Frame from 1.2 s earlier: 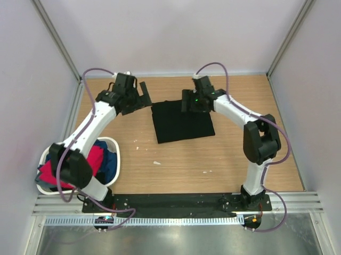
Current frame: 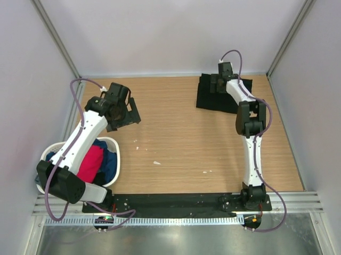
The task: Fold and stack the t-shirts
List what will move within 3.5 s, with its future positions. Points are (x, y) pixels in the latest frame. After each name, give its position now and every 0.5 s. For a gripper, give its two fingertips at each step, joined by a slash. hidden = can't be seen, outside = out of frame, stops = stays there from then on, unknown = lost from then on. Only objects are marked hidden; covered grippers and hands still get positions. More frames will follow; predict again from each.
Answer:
folded black t-shirt: (224, 94) (237, 96) (246, 98) (244, 99) (244, 99) (244, 98) (247, 97) (248, 97)
robot's left gripper: (118, 129)/(137, 122) (117, 122)/(136, 115) (120, 119)/(139, 113) (122, 111)/(142, 105) (127, 107)/(146, 102) (120, 110)/(139, 104) (116, 110)/(135, 104) (116, 101)/(136, 95)
robot's right gripper: (216, 92)/(231, 92) (236, 91)/(252, 89) (235, 95)/(249, 90) (233, 88)/(250, 84) (237, 99)/(253, 106) (236, 99)/(252, 104) (241, 99)/(257, 102) (262, 55)/(285, 60)

